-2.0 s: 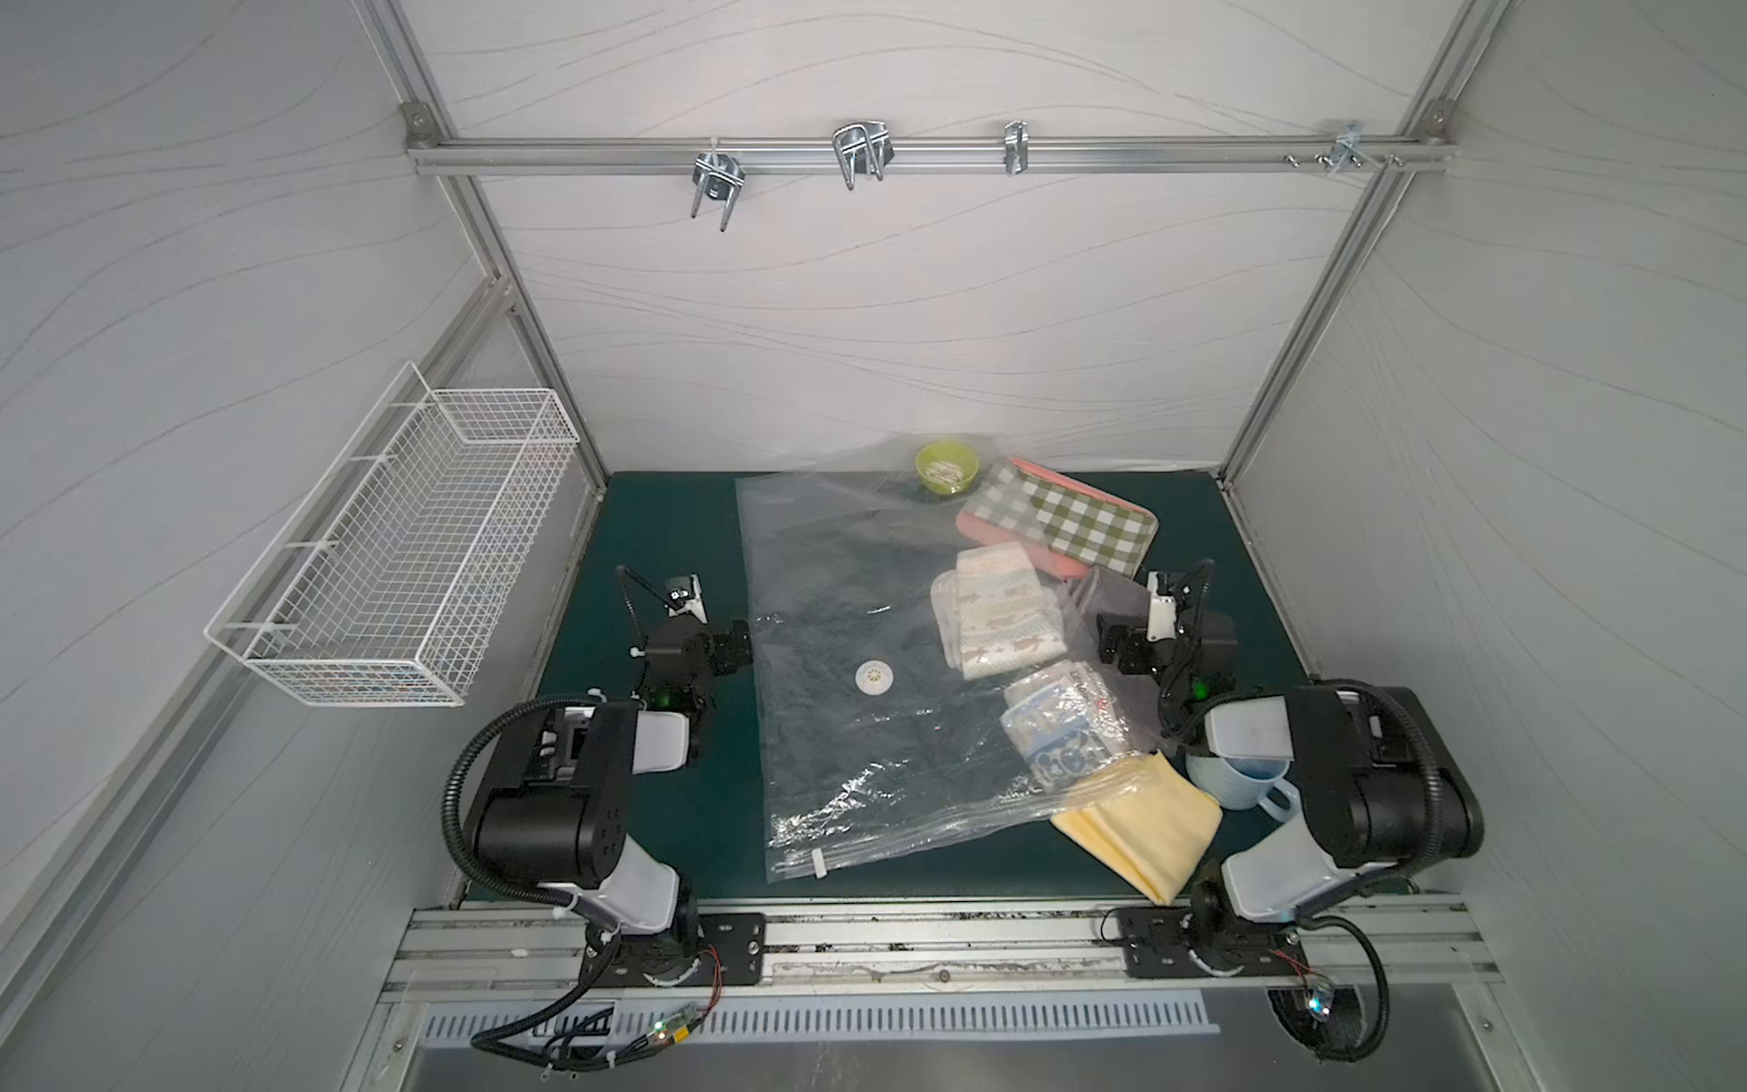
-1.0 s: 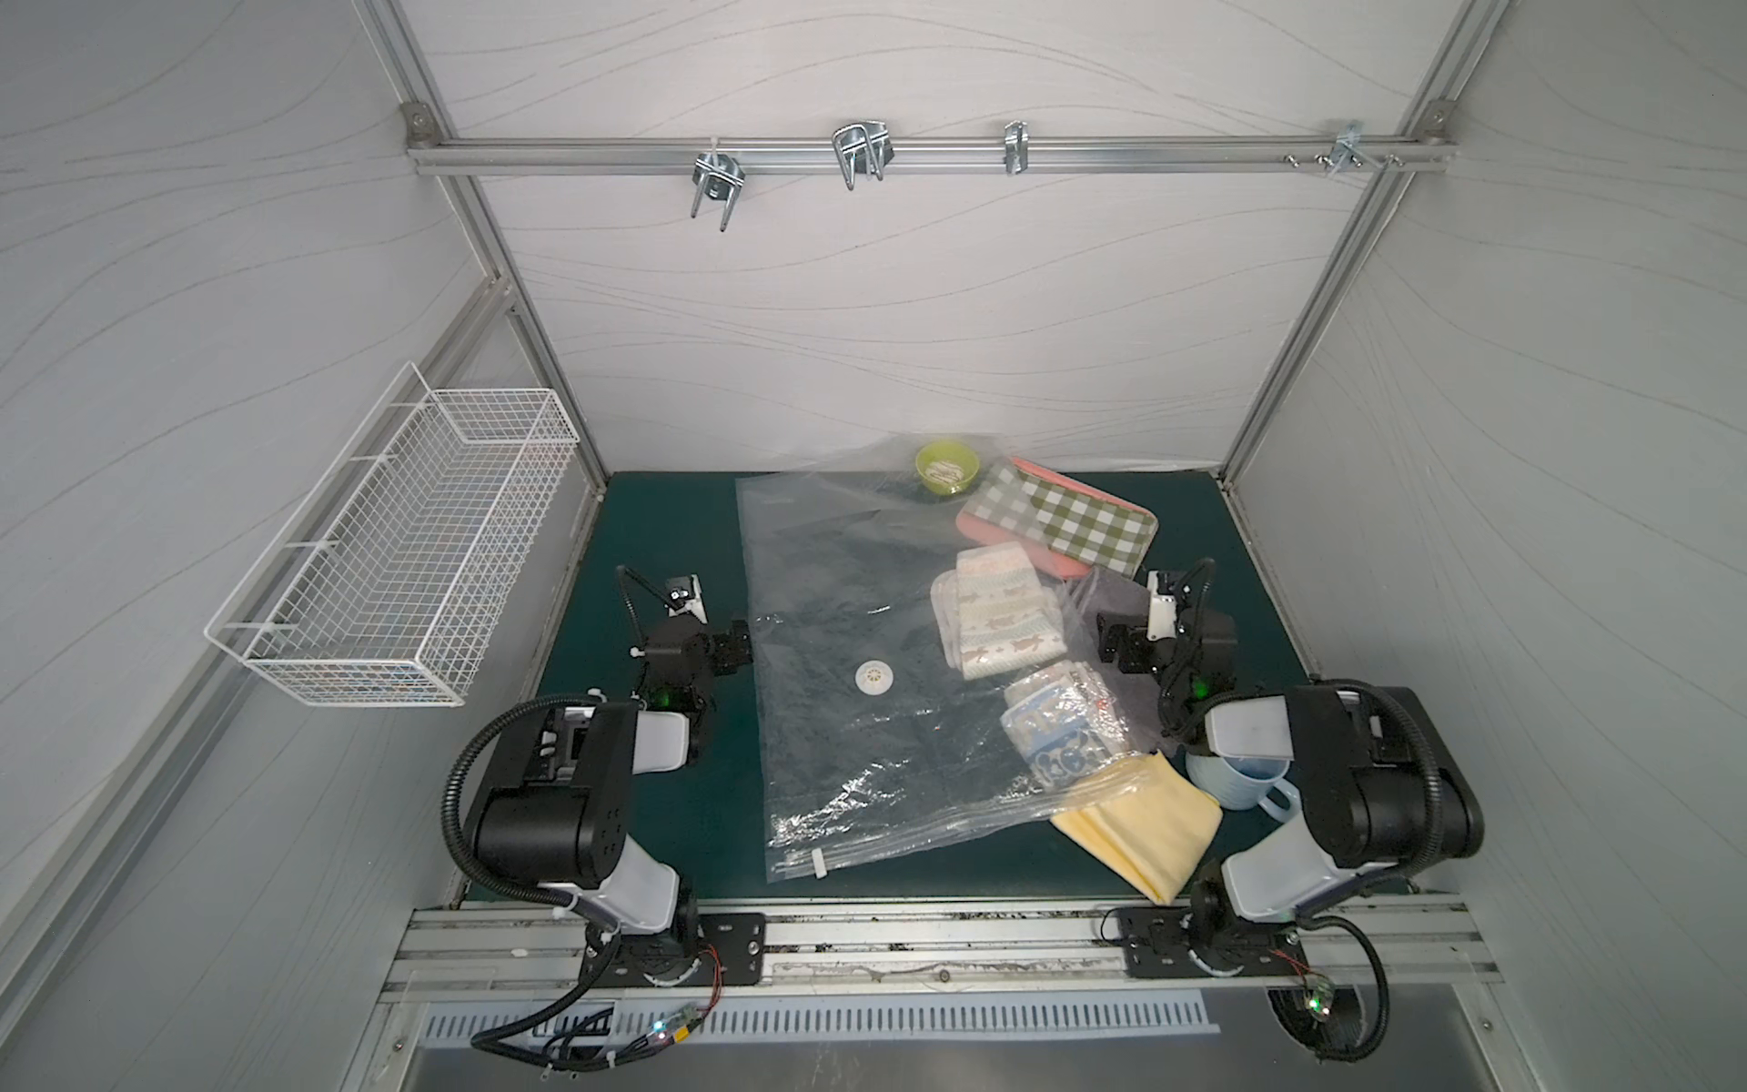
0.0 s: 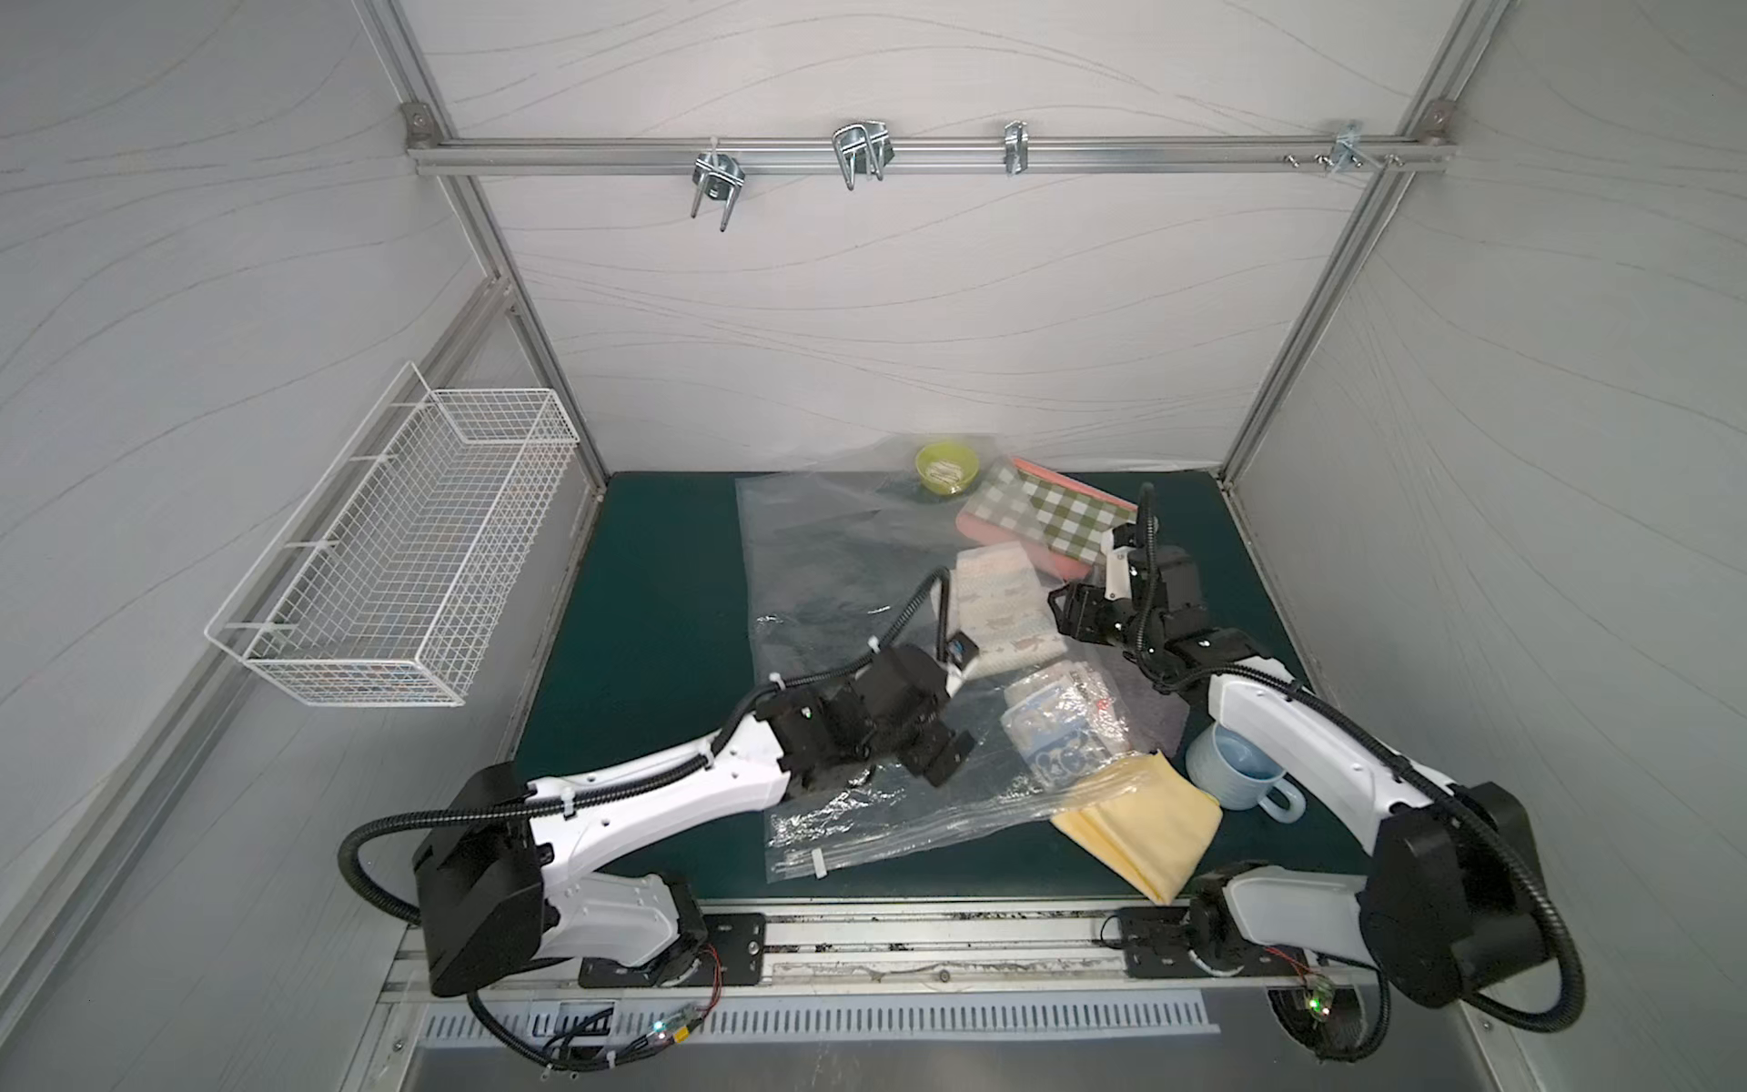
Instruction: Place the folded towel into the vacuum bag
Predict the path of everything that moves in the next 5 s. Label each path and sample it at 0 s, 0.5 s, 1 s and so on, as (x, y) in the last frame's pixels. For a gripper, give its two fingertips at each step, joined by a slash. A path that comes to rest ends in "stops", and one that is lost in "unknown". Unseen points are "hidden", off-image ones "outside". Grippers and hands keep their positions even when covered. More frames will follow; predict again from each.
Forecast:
clear plastic vacuum bag: (920, 663) (919, 659) (917, 651) (901, 614) (901, 614) (901, 614) (902, 617) (904, 620) (904, 620) (887, 612) (890, 606)
blue and orange patterned towel: (1067, 723) (1067, 723) (1067, 723) (1067, 723) (1067, 723) (1065, 726) (1065, 726) (1065, 726) (1045, 715) (1065, 650) (1020, 613)
left gripper: (972, 740)/(944, 781) (977, 813)/(942, 837) (1001, 729)/(987, 754) (923, 650)/(912, 677) (925, 652)/(914, 680) (925, 652)/(914, 680) (927, 659)/(916, 687) (928, 666)/(917, 693) (931, 672)/(920, 699) (912, 644)/(909, 672) (925, 635)/(922, 665)
right gripper: (1051, 595)/(1059, 628) (1069, 597)/(1081, 629) (1067, 605)/(1086, 635) (1117, 601)/(1133, 633) (1097, 704)/(1125, 734) (1067, 726)/(1095, 751) (1062, 722)/(1084, 743) (1056, 718)/(1073, 734) (1045, 726)/(1059, 740) (1059, 652)/(1070, 672) (1025, 624)/(1034, 635)

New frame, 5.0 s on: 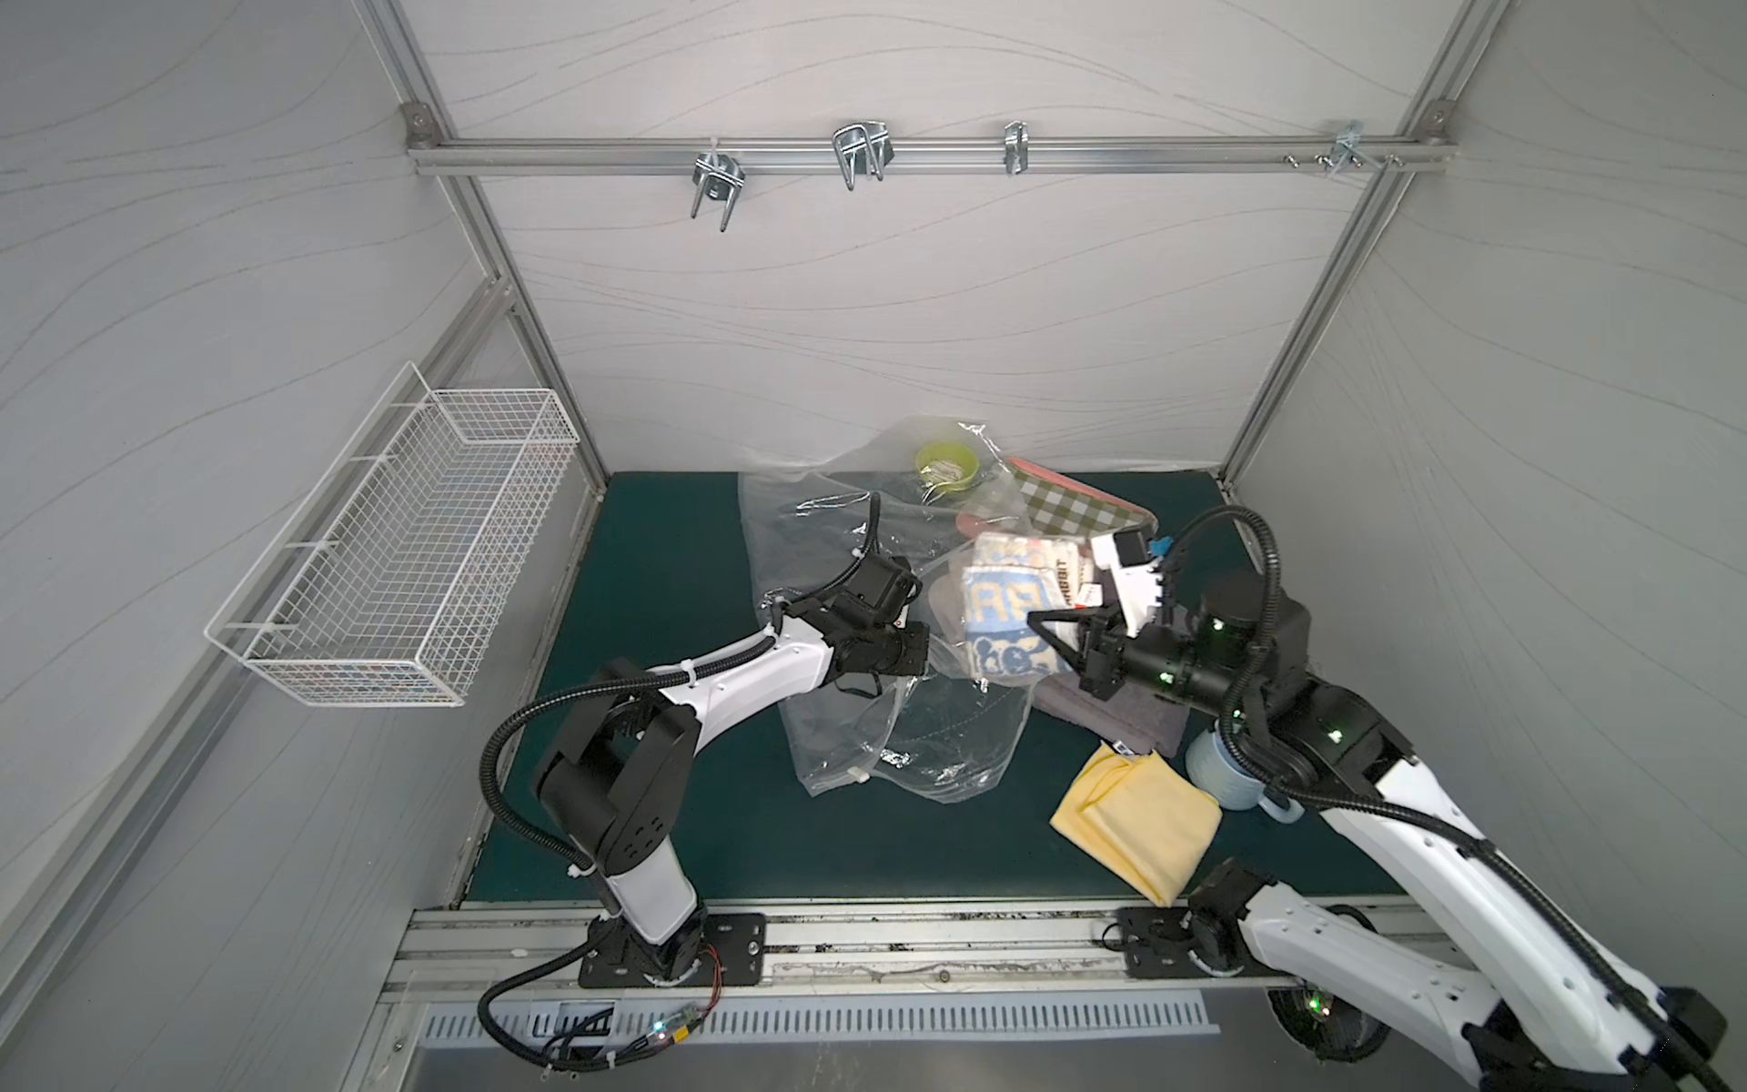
clear plastic vacuum bag: (890, 606) (893, 598) (893, 602) (888, 593) (887, 592) (884, 590) (873, 583) (864, 580) (855, 577) (844, 569) (851, 542)
blue and orange patterned towel: (1024, 606) (964, 718) (975, 682) (952, 667) (947, 693) (943, 691) (932, 684) (927, 681) (922, 678) (900, 655) (865, 601)
left gripper: (925, 636)/(923, 666) (923, 620)/(920, 647) (957, 640)/(950, 667) (933, 609)/(930, 634) (921, 596)/(918, 623) (915, 593)/(913, 621) (900, 585)/(898, 612) (899, 586)/(898, 612) (899, 587)/(898, 612) (878, 580)/(878, 604) (830, 505)/(830, 532)
right gripper: (1029, 617)/(1037, 628) (972, 718)/(983, 732) (985, 679)/(996, 695) (943, 641)/(959, 663) (979, 654)/(1004, 688) (1006, 681)/(1025, 710) (1010, 672)/(1020, 699) (1011, 673)/(1018, 698) (1012, 674)/(1016, 697) (971, 618)/(979, 632) (982, 548)/(992, 561)

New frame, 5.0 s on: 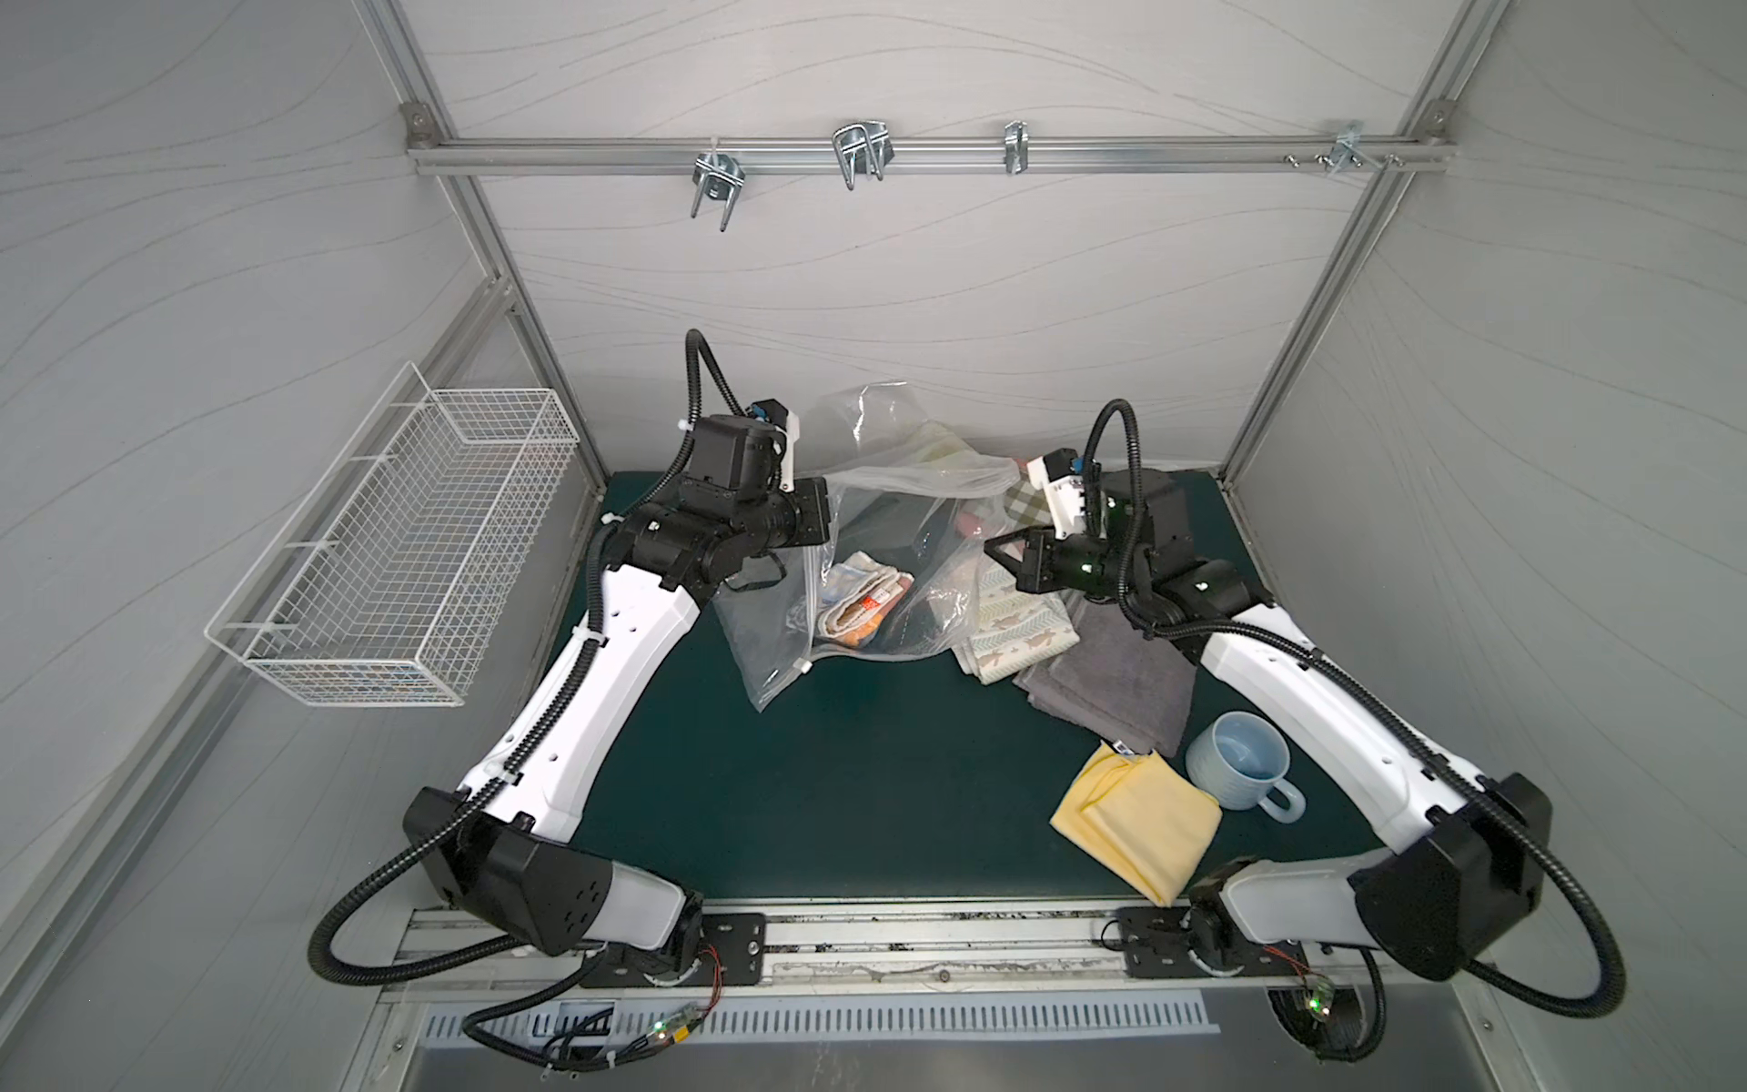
clear plastic vacuum bag: (852, 541) (824, 573) (824, 573) (830, 573) (830, 573) (830, 573) (826, 575) (820, 574) (813, 571) (813, 581) (818, 591)
blue and orange patterned towel: (863, 598) (854, 644) (854, 644) (852, 647) (852, 647) (852, 647) (849, 647) (846, 648) stops
cream patterned towel: (999, 612) (999, 612) (999, 612) (999, 612) (996, 612) (994, 594) (1000, 529) (965, 560) (936, 633) (926, 646) (935, 652)
left gripper: (827, 500)/(827, 527) (846, 592)/(846, 617) (854, 587)/(854, 612) (865, 592)/(865, 617) (865, 592)/(865, 617) (865, 592)/(865, 617) (874, 595)/(874, 619) (883, 585)/(882, 607) (891, 567)/(888, 585) (927, 586)/(924, 602) (937, 602)/(935, 621)
right gripper: (983, 543)/(994, 557) (1045, 612)/(1067, 642) (1018, 655)/(1048, 685) (1005, 636)/(1037, 672) (996, 639)/(1026, 669) (1007, 603)/(1019, 620) (1001, 543)/(1010, 557) (972, 583)/(981, 596) (963, 653)/(974, 667) (939, 657)/(957, 677) (977, 657)/(995, 681)

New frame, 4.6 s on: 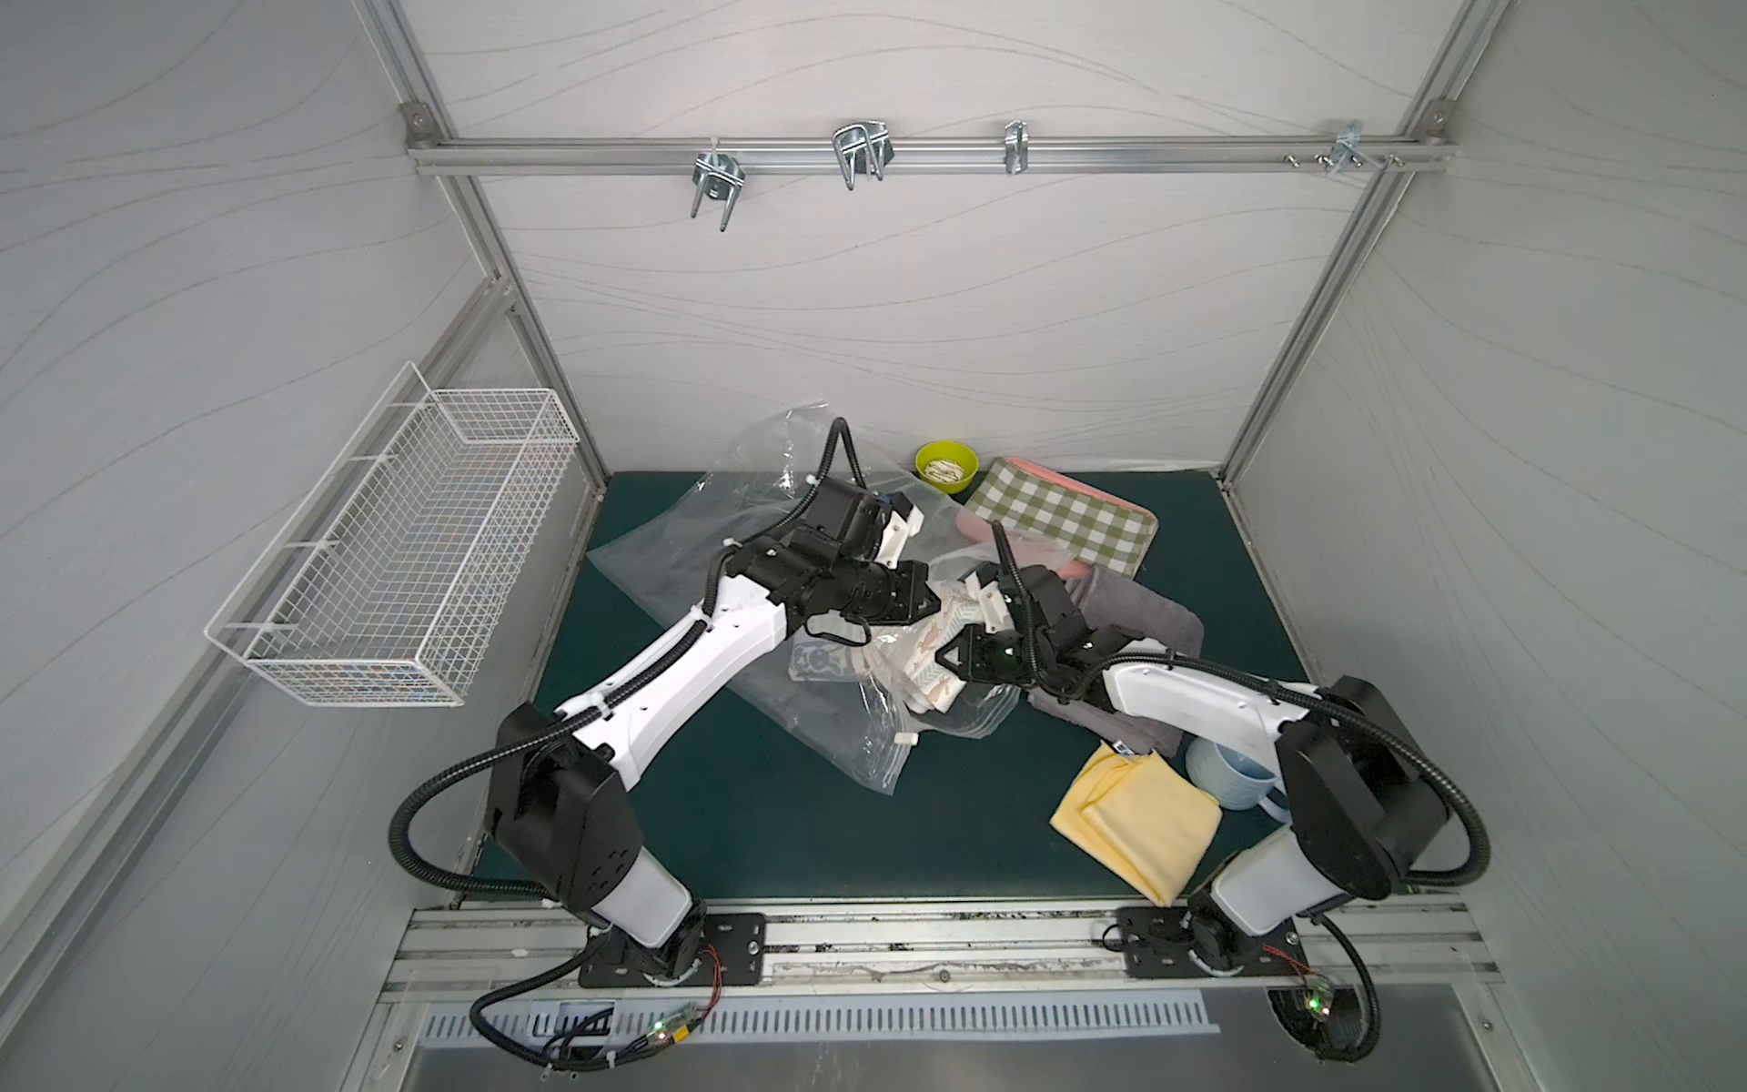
clear plastic vacuum bag: (813, 584) (819, 592) (824, 600) (824, 601) (822, 601) (852, 554) (857, 554) (846, 598) stops
blue and orange patterned towel: (835, 647) (834, 648) (833, 650) (833, 650) (833, 650) (819, 628) (762, 598) stops
cream patterned towel: (925, 644) (937, 654) (949, 663) (948, 664) (944, 666) (893, 609) (841, 576) (884, 598) stops
grey folded towel: (1114, 661) (1114, 661) (1114, 661) (1114, 661) (1114, 661) (1114, 661) (1114, 661) (1114, 661) (1113, 661) (1101, 659) (1069, 651)
left gripper: (936, 592)/(934, 609) (938, 604)/(935, 625) (939, 616)/(936, 641) (935, 614)/(933, 638) (925, 606)/(925, 631) (863, 483)/(860, 502) (868, 505)/(863, 521) (904, 609)/(901, 633) (909, 605)/(906, 630) stops
right gripper: (934, 652)/(953, 674) (988, 658)/(1005, 682) (1042, 663)/(1058, 690) (1033, 663)/(1048, 685) (1021, 661)/(1035, 677) (983, 554)/(991, 568) (994, 535)/(1002, 549) (1103, 603)/(1122, 636) (1147, 646)/(1178, 682) (1130, 645)/(1166, 680) (1093, 650)/(1134, 685)

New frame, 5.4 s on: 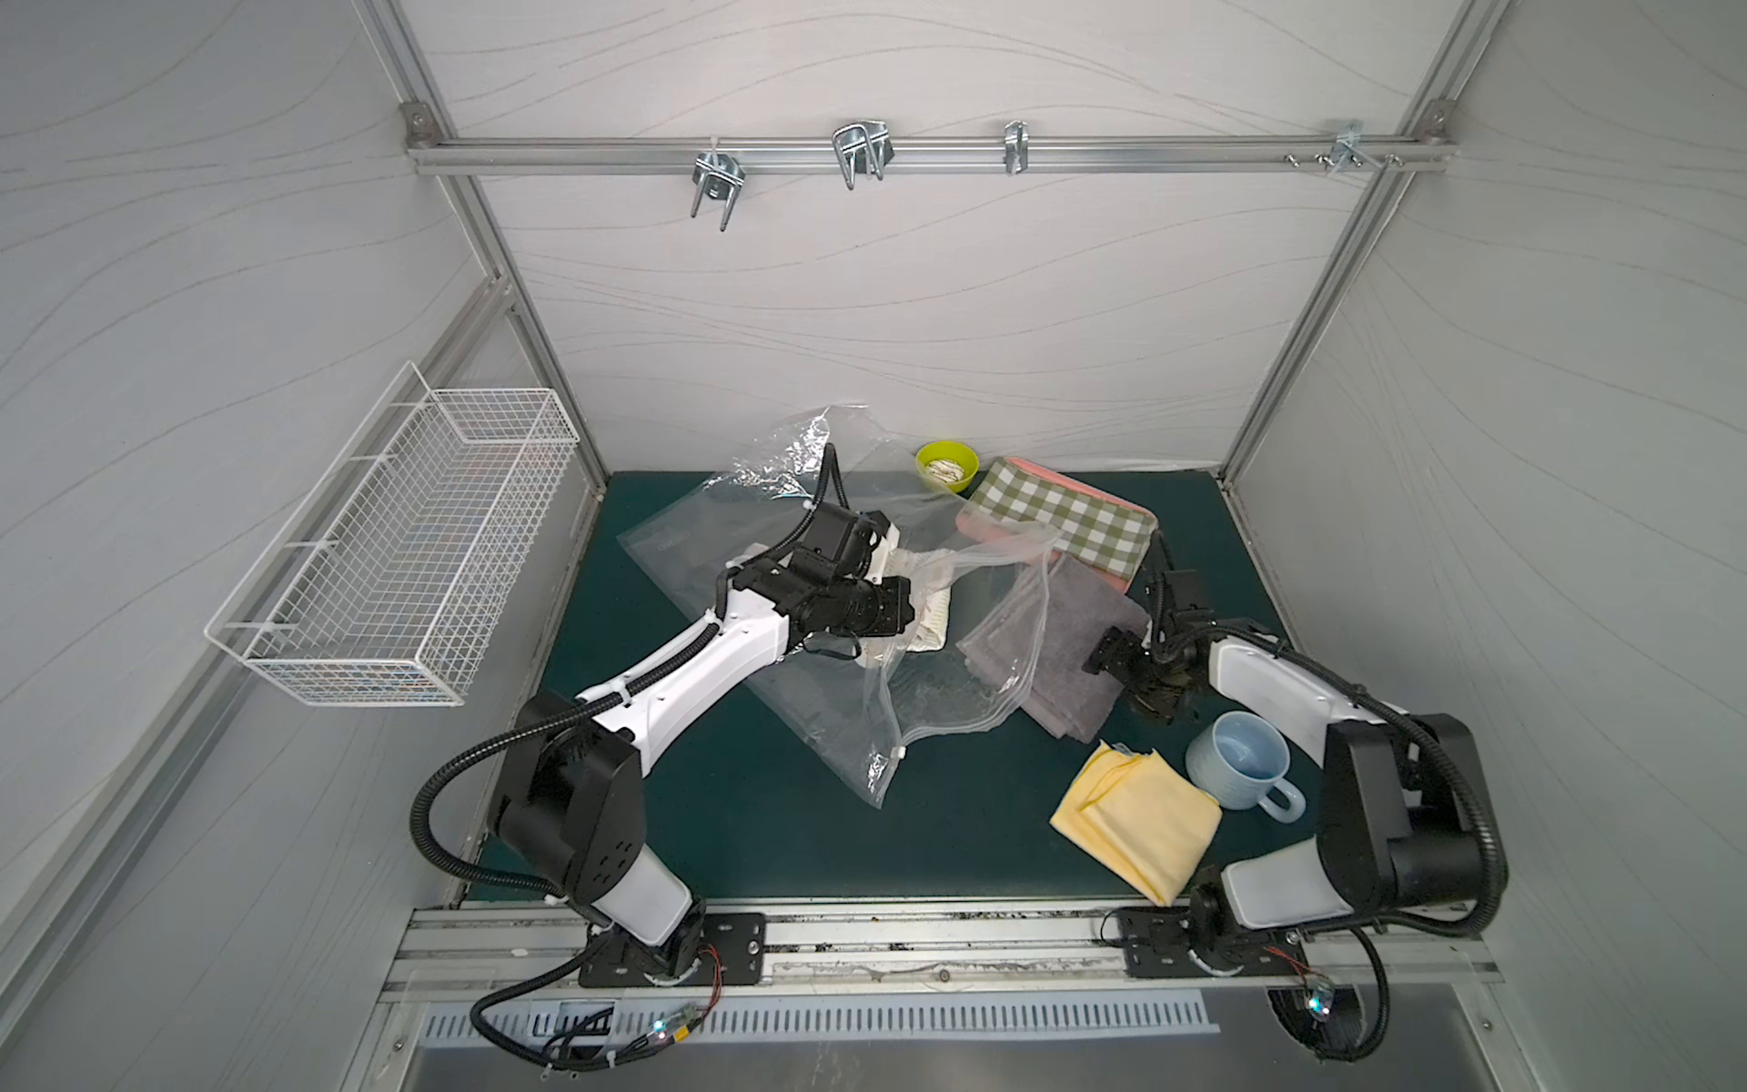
cream patterned towel: (884, 598) (884, 598) (884, 598) (884, 598) (872, 598) (859, 598) (850, 594) (840, 587) (833, 581) stops
grey folded towel: (1054, 644) (1048, 642) (1037, 631) (1032, 554) (1006, 596) (980, 638) (961, 659) (944, 668) (932, 674) (934, 671) (924, 652)
left gripper: (912, 595)/(909, 620) (912, 595)/(909, 620) (912, 595)/(909, 620) (912, 595)/(909, 620) (917, 585)/(915, 606) (923, 575)/(920, 592) (941, 583)/(938, 600) (955, 609)/(953, 629) (966, 628)/(964, 650) (964, 626)/(961, 648) (937, 595)/(934, 617)
right gripper: (1086, 663)/(1125, 693) (1073, 661)/(1108, 688) (1070, 642)/(1086, 658) (1045, 527)/(1054, 541) (1026, 591)/(1035, 605) (1007, 654)/(1017, 670) (992, 673)/(1008, 692) (982, 658)/(1003, 682) (996, 650)/(1023, 676) (1029, 669)/(1053, 690) (1006, 651)/(1024, 667)

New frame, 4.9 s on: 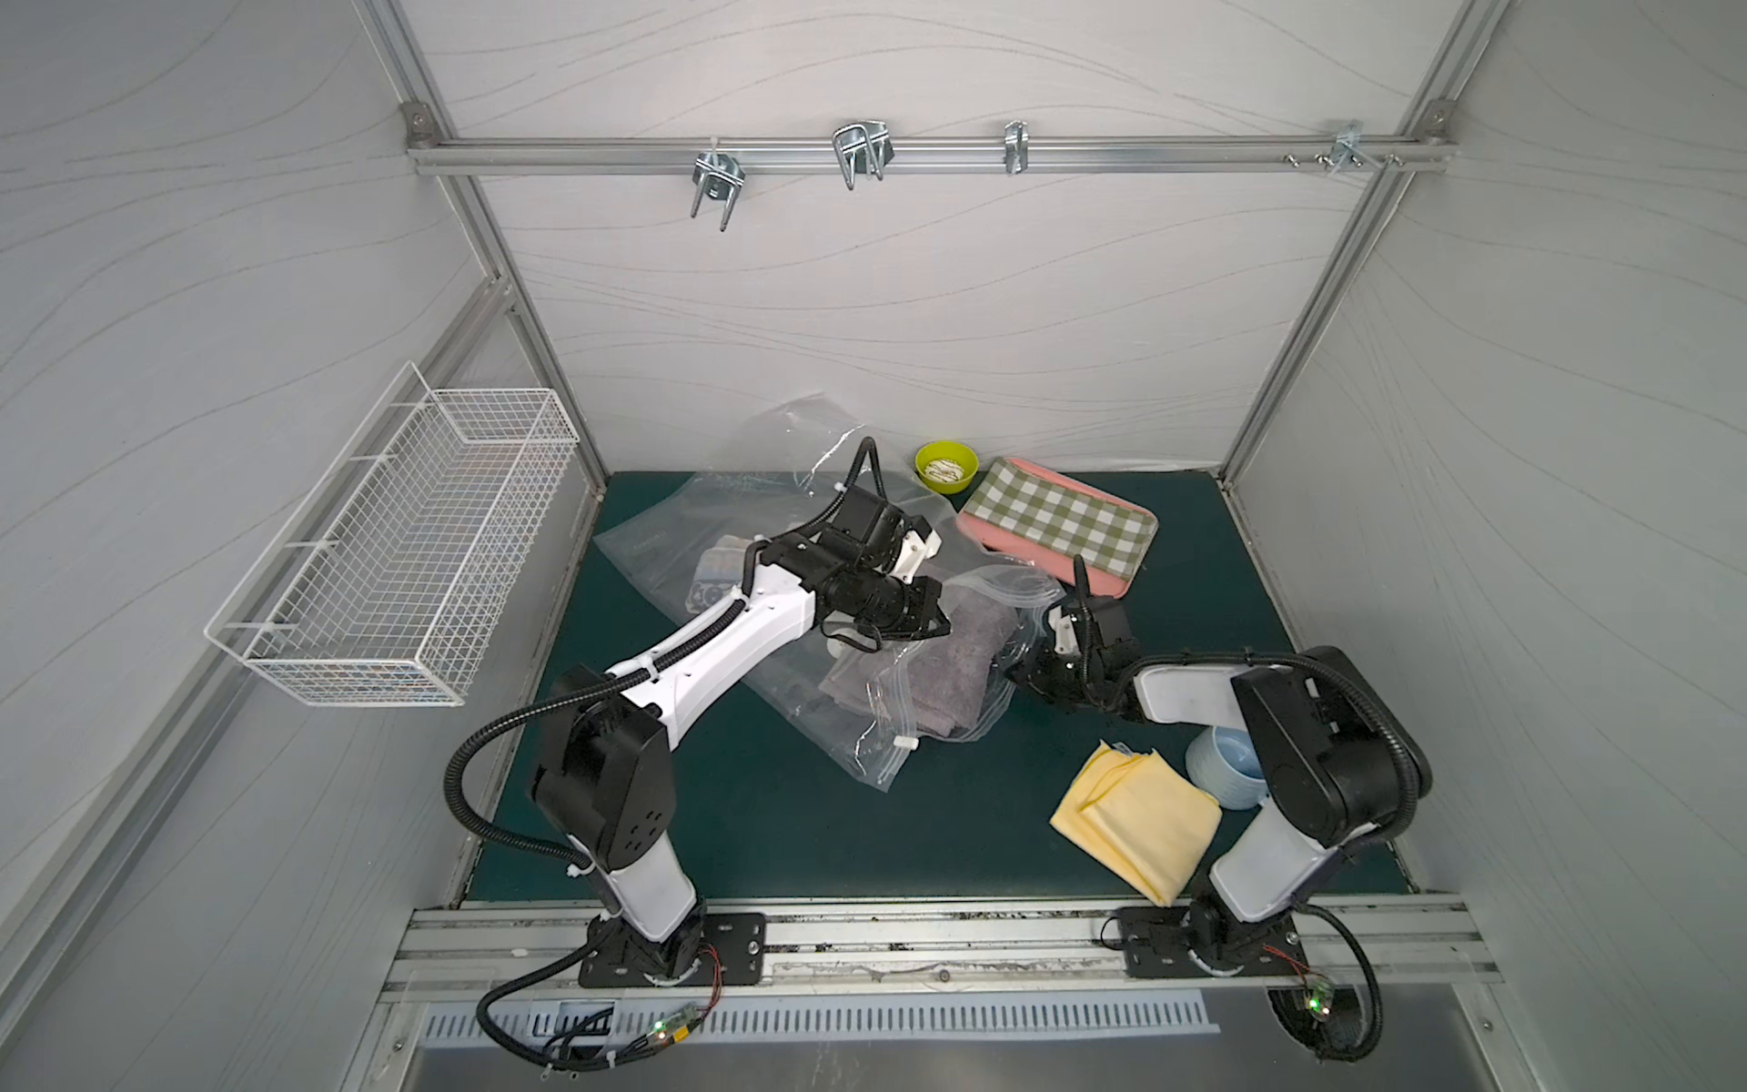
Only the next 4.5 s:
cream patterned towel: (824, 579) (817, 569) (784, 557) stops
grey folded towel: (923, 666) (921, 574) (847, 601) (845, 630) (852, 644) stops
yellow folded towel: (1136, 822) (1136, 822) (1136, 822) (1136, 822) (1096, 785) (1023, 717) (1017, 709) (1012, 705) (1000, 682) (968, 621)
left gripper: (947, 612)/(944, 633) (883, 510)/(881, 529) (896, 545)/(893, 564) (915, 577)/(911, 598) (925, 593)/(920, 615) (925, 595)/(920, 617) (934, 608)/(928, 632) (939, 617)/(934, 642) (934, 615)/(928, 639) (921, 609)/(915, 633)
right gripper: (1010, 672)/(1029, 688) (982, 536)/(994, 552) (980, 542)/(994, 558) (1061, 685)/(1087, 713) (1074, 725)/(1102, 758) (1009, 647)/(1028, 674) (1026, 685)/(1045, 705) (1044, 714)/(1061, 731) (1037, 692)/(1052, 710) (1002, 635)/(1014, 650)

